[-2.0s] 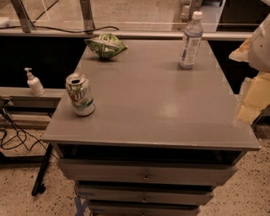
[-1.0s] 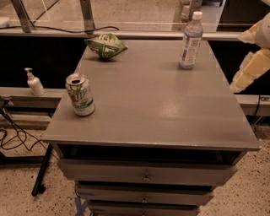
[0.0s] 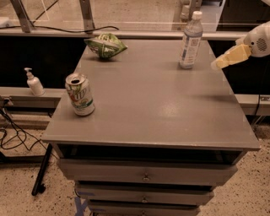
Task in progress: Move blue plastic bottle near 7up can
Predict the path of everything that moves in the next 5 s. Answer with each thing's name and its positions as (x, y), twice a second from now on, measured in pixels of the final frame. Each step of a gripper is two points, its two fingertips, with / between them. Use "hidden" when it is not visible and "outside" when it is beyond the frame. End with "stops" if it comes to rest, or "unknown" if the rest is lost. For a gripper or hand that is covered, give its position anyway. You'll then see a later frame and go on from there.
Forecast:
clear plastic bottle with blue label: (191, 42) (191, 42) (191, 42) (191, 42) (191, 42) (191, 42) (190, 41) (191, 33) (192, 25) (190, 21) (182, 26)
robot gripper: (213, 66)/(235, 42) (208, 63)/(231, 41) (197, 54)/(218, 39) (183, 50)/(201, 37) (173, 49)/(189, 36) (173, 45)/(186, 34) (174, 43)/(183, 35) (176, 35)/(185, 26) (178, 28)/(188, 17) (177, 25)/(187, 13) (168, 30)/(179, 18)

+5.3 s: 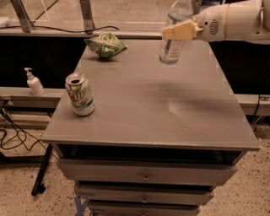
clear plastic bottle with blue label: (176, 30) (160, 45) (153, 57) (142, 63) (132, 68) (122, 72) (112, 74) (107, 78) (104, 81) (104, 83) (103, 84)
robot gripper: (163, 33)/(174, 22) (148, 51)/(158, 36) (138, 63)/(149, 47) (129, 69)/(139, 52) (119, 75)/(129, 58) (108, 79)/(119, 62) (99, 82)/(110, 64) (94, 85)/(105, 66) (91, 89)/(102, 68) (91, 91)/(102, 70) (90, 95)/(101, 68)

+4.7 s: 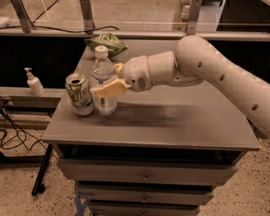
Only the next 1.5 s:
robot gripper: (91, 92)/(102, 70) (91, 99)/(103, 67) (97, 103)/(108, 64) (101, 103)/(112, 62)

